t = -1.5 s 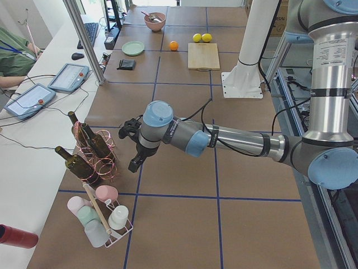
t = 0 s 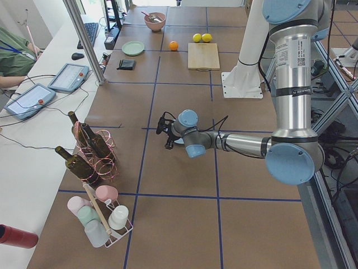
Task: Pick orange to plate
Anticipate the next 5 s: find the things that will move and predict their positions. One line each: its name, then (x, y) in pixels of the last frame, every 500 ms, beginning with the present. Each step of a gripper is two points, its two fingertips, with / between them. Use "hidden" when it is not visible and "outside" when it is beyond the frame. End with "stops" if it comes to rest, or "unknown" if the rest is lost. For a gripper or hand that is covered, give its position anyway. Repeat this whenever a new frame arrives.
light blue plate: (182, 131) (182, 129) (181, 128) (175, 114) (169, 98) (167, 88) (169, 83) stops
left gripper: (168, 149)/(170, 145) (172, 147)/(174, 143) (176, 146)/(178, 142) (172, 130)/(173, 126) (166, 110)/(167, 108) (165, 99)/(166, 97) (167, 93)/(168, 91) (163, 94)/(164, 91) (154, 105)/(156, 101) (135, 136)/(137, 132) (137, 162)/(140, 158)
right gripper: (179, 6)/(179, 5) (179, 6)/(179, 5) (179, 6)/(179, 5) (179, 6)/(179, 5) (179, 6)/(179, 5) (179, 6)/(179, 5) (179, 6)/(179, 5) (178, 6)/(178, 5) (177, 7)/(177, 6) (174, 11)/(175, 9) (173, 16)/(173, 14)

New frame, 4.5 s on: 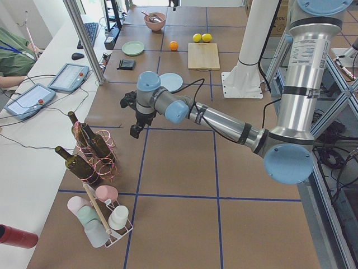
orange: (174, 46) (174, 46) (174, 46) (174, 46) (174, 46) (174, 46) (173, 46) (171, 47) (170, 55) (169, 68) (169, 77)
left gripper: (134, 138)/(136, 134) (137, 163)/(140, 160) (140, 189)/(144, 185) (142, 200)/(145, 196) stops
right gripper: (174, 11)/(175, 10) (173, 16)/(173, 14) (172, 21)/(172, 19) (173, 29)/(173, 26) (174, 40)/(174, 37) (176, 48)/(176, 44) (175, 49)/(175, 46) (174, 50)/(174, 47) (172, 59)/(172, 55) (170, 72)/(170, 68) (170, 82)/(170, 77)

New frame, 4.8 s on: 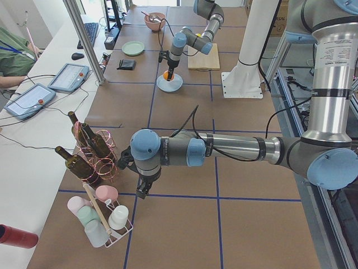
left gripper: (140, 198)/(144, 194) (140, 198)/(144, 194) (141, 200)/(145, 196) (142, 201)/(146, 197) (144, 202)/(147, 198) (146, 203)/(149, 198) (148, 203)/(150, 199) (151, 201)/(153, 197) stops
right gripper: (169, 80)/(169, 76) (170, 84)/(172, 80) (167, 74)/(168, 70) (162, 61)/(163, 58) outside outside outside outside outside outside outside

